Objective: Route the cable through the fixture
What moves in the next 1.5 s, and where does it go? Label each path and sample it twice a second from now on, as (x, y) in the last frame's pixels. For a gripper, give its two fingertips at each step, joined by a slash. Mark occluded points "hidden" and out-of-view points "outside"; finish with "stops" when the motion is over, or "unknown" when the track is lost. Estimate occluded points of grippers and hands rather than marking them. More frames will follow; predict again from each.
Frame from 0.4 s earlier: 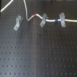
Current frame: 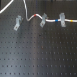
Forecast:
white cable with colored bands: (33, 16) (33, 15) (34, 15) (34, 14)
robot gripper: outside (18, 7)/(19, 5) (16, 11)/(18, 9) (14, 12)/(15, 10)

